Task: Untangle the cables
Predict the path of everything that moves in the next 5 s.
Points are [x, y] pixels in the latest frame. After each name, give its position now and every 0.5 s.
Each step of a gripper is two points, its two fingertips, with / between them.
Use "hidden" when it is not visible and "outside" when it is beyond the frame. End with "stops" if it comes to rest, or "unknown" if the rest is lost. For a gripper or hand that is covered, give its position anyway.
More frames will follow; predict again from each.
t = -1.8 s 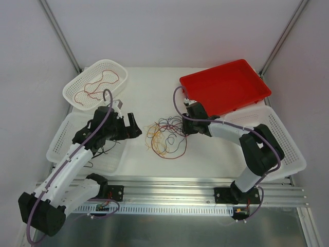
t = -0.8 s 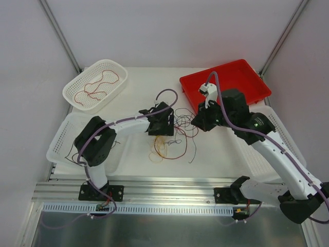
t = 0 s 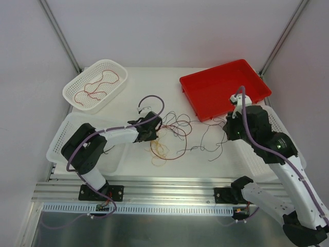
thin purple cable: [206, 138] [205, 135] [194, 144] [187, 150] [187, 149] [189, 142] [202, 120] [223, 110] [234, 102] [244, 92] [257, 84]
thin yellow cable: [156, 148] [153, 151] stops
robot's left gripper: [151, 137]/[153, 137] [147, 141]/[149, 141] [141, 138]/[154, 137] [146, 139]/[161, 140] [153, 139]/[167, 140] [161, 137]/[164, 137] [162, 136]/[162, 136] [161, 136]/[161, 136] [160, 136]/[160, 136] [158, 136]/[159, 136] [155, 139]/[156, 139]
robot's right gripper: [225, 127]/[225, 127] [213, 127]/[213, 127] [197, 145]/[207, 143] [194, 143]/[202, 141] [189, 143]/[194, 141] [193, 136]/[193, 136] [210, 108]/[210, 108] [248, 89]/[248, 89] [274, 68]/[274, 68] [307, 41]/[307, 41] [309, 43]/[309, 43]

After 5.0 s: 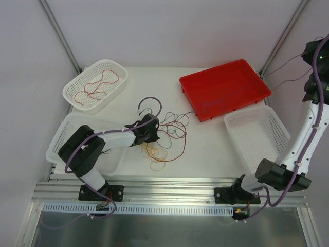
thin purple cable: [258, 84] [285, 70] [272, 67] [242, 75] [232, 84] [224, 93] [221, 96] stops
thin purple cable: [173, 130] [175, 135] [175, 138] [174, 138] [174, 138] [174, 138] [174, 138] [174, 138] [174, 138] [177, 137] [192, 123]
thin yellow cable: [151, 150] [150, 151] [147, 154] [143, 154] stops
robot's left gripper: [155, 139]/[156, 139] [154, 140]/[155, 140] [152, 142]/[154, 142] [146, 137]/[163, 137] [142, 117]/[159, 122] [118, 107]/[139, 111] [99, 109]/[120, 109] [95, 109]/[116, 108] [88, 111]/[110, 108] stops
robot's right gripper: [311, 43]/[311, 43] [318, 36]/[318, 36] [294, 28]/[294, 28] [255, 36]/[255, 36] [233, 63]/[233, 63] [226, 74]/[234, 82] [209, 79]/[222, 83] [193, 105]/[207, 105] [182, 137]/[195, 136] [183, 138]/[184, 138] [200, 105]/[200, 105]

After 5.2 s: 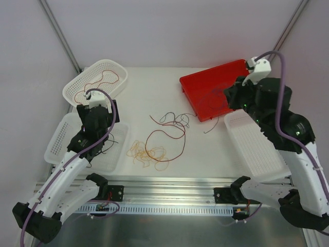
thin purple cable: [204, 111] [234, 90] [243, 75] [228, 66] [221, 80] [218, 90] stops
thin dark purple cable: [176, 120] [183, 120] [185, 125] [185, 125] [185, 125] [185, 125] [185, 125] [185, 125] [184, 125] [183, 125] [180, 118]
robot's left gripper: [90, 112]/[111, 109] [90, 112]/[112, 109] [100, 112]/[120, 111] [101, 112]/[122, 112] [102, 112]/[123, 113] stops
robot's right gripper: [226, 89]/[226, 89] [265, 62]/[265, 62] [256, 42]/[256, 42] [240, 43]/[240, 43] [225, 66]/[226, 66] [209, 81]/[222, 84] [186, 115]/[199, 109] [177, 133]/[187, 124] [172, 128]/[180, 118] [173, 125]/[174, 123] [173, 115]/[173, 115]

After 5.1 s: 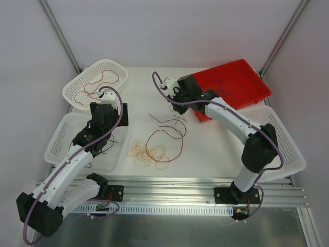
thin dark purple cable: [179, 116] [184, 104] [202, 90] [217, 84] [216, 90] stops
red cable: [167, 138] [168, 140] [168, 140] [168, 140] [168, 140] [168, 140] [168, 140] [170, 138] [175, 131] [181, 125] [189, 114]
thin yellow cable: [150, 155] [150, 155] [150, 155] [150, 155] [150, 155] [150, 155] [150, 155] [153, 154] [161, 150] [169, 147] [188, 138]
thin yellow cable: [141, 153] [141, 153] [141, 153] [141, 153] [141, 153] [141, 153] [141, 153] [144, 152] [152, 148] [160, 145] [180, 136]
robot's left gripper: [104, 113]/[124, 113] [104, 113]/[124, 113] [104, 113]/[124, 113] [105, 113]/[125, 113] [106, 113]/[126, 114] [107, 113]/[127, 114] [107, 113]/[127, 114] [107, 113]/[127, 114] [107, 113]/[127, 114] [111, 113]/[130, 114] [135, 123]/[152, 125]
robot's right gripper: [174, 109]/[174, 109] [181, 86]/[181, 86] [217, 60]/[217, 60] [228, 67]/[231, 67] [214, 78]/[230, 78] [184, 111]/[200, 106] [177, 136]/[191, 131] [180, 138]/[189, 135] [186, 135]/[186, 135] [195, 119]/[195, 119] [200, 101]/[200, 101]

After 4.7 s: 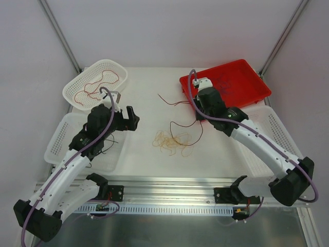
red cable: [184, 120] [191, 112] [188, 113] [185, 112] [186, 114] [176, 125] [159, 108] [139, 85] [114, 58] [92, 57] [101, 82]
thin yellow cable: [175, 143] [195, 135] [196, 139] [196, 147] [196, 148] [196, 150] [195, 151] [194, 153] stops
thin yellow cable: [166, 142] [187, 134] [188, 139] [187, 147] [188, 149] [187, 151] stops
robot's left gripper: [121, 115]/[139, 117] [147, 131]/[163, 133] [161, 136]/[177, 139] [175, 121]/[190, 130] [181, 123]/[181, 123] [167, 111]/[168, 112] [149, 93]/[149, 93] [130, 53]/[131, 53] [99, 11]/[100, 11] [74, 28]/[75, 28] [88, 75]/[89, 75]
robot's right gripper: [198, 110]/[198, 110] [200, 100]/[200, 100] [201, 101]/[201, 101] [200, 95]/[200, 95] [204, 103]/[207, 102] [191, 134]/[205, 130] [188, 145]/[202, 142] [192, 143]/[207, 141] [195, 145]/[211, 142] stops

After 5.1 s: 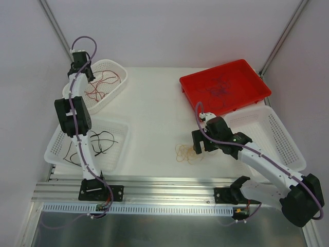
thin yellow cable: [192, 153] [192, 153] [192, 153] [188, 152] [168, 147] [173, 144] [175, 144] [176, 144] [182, 140] [211, 118] [250, 97]
thin yellow cable: [187, 153] [187, 153] [187, 153] [184, 153] [164, 149] [167, 148] [168, 148] [168, 148] [167, 148] [159, 146] [155, 145]
robot's left gripper: [87, 79]/[88, 79] [77, 88]/[84, 84] [74, 79]/[88, 70] [109, 96]/[126, 92] [127, 129]/[143, 128] [150, 136]/[166, 139] [161, 140]/[177, 145] [166, 140]/[180, 147] [167, 144]/[172, 146] [156, 143]/[161, 144] [151, 143]/[157, 145]
robot's right gripper: [195, 148]/[211, 143] [195, 148]/[211, 143] [196, 148]/[212, 143] [189, 158]/[204, 153] [173, 149]/[188, 142] [195, 140]/[206, 140] [194, 140]/[198, 140] [196, 140]/[196, 140] [203, 131]/[203, 131] [239, 104]/[239, 104] [277, 87]/[277, 87]

